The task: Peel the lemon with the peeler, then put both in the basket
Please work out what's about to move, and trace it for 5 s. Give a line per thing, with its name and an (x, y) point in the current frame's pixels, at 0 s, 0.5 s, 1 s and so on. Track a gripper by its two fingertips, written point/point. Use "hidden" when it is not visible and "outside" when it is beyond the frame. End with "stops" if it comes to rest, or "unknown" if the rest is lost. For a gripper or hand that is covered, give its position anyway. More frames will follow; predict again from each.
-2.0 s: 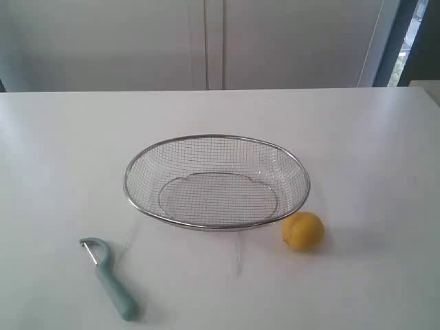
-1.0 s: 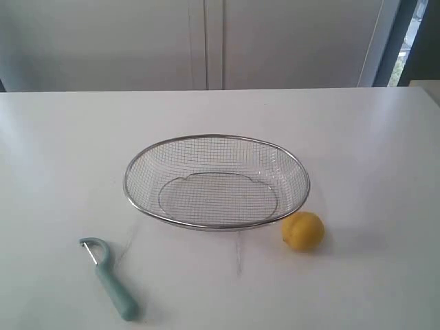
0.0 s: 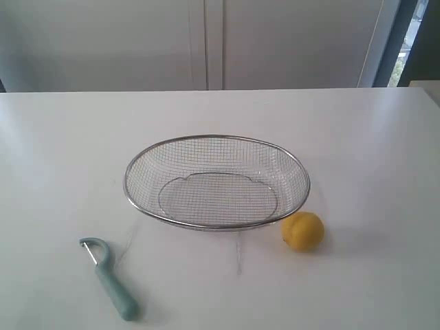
robot's right gripper: outside outside outside outside outside outside (428, 146)/(428, 146) (370, 152)/(383, 151) (310, 146)/(322, 144) (185, 168)/(197, 162) (80, 209)/(93, 201)

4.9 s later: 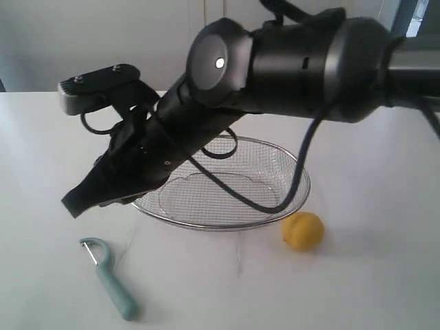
robot's right gripper: (96, 198)/(109, 190) (71, 250)/(83, 240) (97, 264)/(108, 254) (98, 271)/(109, 261) (89, 278)/(116, 254) (90, 299)/(118, 274) (97, 305)/(124, 280) stops

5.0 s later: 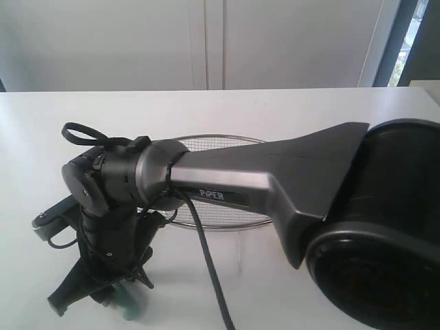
teal peeler: (111, 279) (111, 274) (155, 209) (198, 143) (274, 119) (380, 153) (405, 170) (376, 174) (370, 172) (380, 158) (375, 155)
robot's right gripper: (99, 303)/(126, 279) (105, 293)/(121, 279) (122, 163)/(139, 150) (171, 120)/(189, 106) (276, 139)/(294, 124) (380, 179)/(400, 167) (393, 191)/(412, 181) (364, 191)/(378, 184) (364, 190)/(378, 182) (373, 178)/(388, 170) (367, 175)/(382, 167)

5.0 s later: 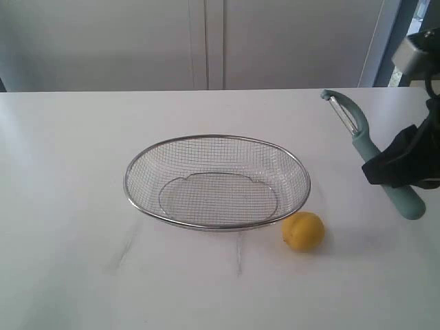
teal peeler: (375, 155) (375, 153) (375, 152) (375, 149) (375, 148) (375, 147) (375, 146) (376, 145) (395, 142) (416, 139) (424, 138)
robot's left gripper: outside outside outside outside outside outside (16, 126)/(19, 126) (72, 170)/(74, 172) (195, 174)/(197, 176) (299, 223)/(300, 226) (318, 235)/(305, 268)
robot's right gripper: (367, 175)/(382, 167) (367, 174)/(382, 167) (367, 171)/(382, 164) (366, 169)/(382, 162) (366, 168)/(382, 161) (366, 167)/(382, 160) (366, 165)/(382, 159) (366, 165)/(382, 160) (391, 160)/(410, 155) (412, 156)/(433, 151) (412, 156)/(433, 151)

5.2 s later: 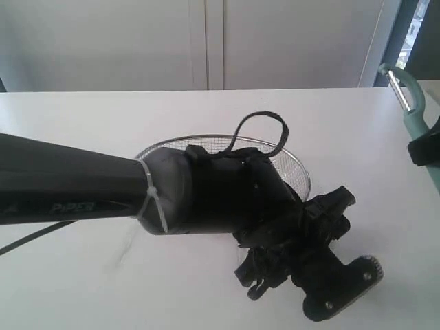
teal peeler: (424, 138) (436, 129) (436, 129) (436, 129) (436, 129) (436, 128) stops
yellow lemon: hidden (305, 231) (305, 232) (308, 236) hidden (290, 277) (288, 289) (287, 295) (287, 294) stops
robot's left gripper: (334, 233)/(294, 276) (331, 215)/(288, 250) (332, 221)/(290, 255) (329, 223)/(293, 253) (341, 236)/(303, 266) (318, 243)/(290, 289) (313, 265)/(289, 315) (306, 275)/(282, 326) (305, 274)/outside (304, 274)/outside (296, 277)/(279, 329)
robot's right gripper: (413, 156)/(433, 151) (424, 149)/outside (425, 148)/outside stops

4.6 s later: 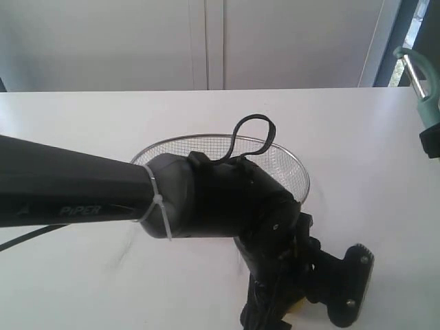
teal peeler: (437, 126) (437, 125) (437, 124) (438, 123) (429, 125) (386, 136) (343, 147) (284, 151) (271, 155) (259, 166) (221, 192)
yellow lemon: (287, 292) (285, 293) (279, 276) (242, 200) (158, 161) (119, 169) (80, 178) (90, 169) (106, 179) (120, 192) (121, 191)
robot's left gripper: (304, 275)/outside (295, 277)/(279, 328) (296, 262)/(283, 316) (251, 176)/(249, 231) (163, 141)/(172, 191) (86, 148)/(93, 208) (89, 156)/(103, 211) (93, 150)/(115, 197) (110, 146)/(136, 183) (123, 176)/(138, 223) (124, 174)/(140, 220)
robot's right gripper: (425, 145)/outside (424, 144)/outside (424, 144)/outside (426, 142)/outside (426, 140)/outside (418, 134)/(439, 131) (333, 167)/(349, 161) (277, 177)/(290, 167) (268, 178)/(282, 169) (255, 185)/(269, 175) (211, 209)/(225, 199)

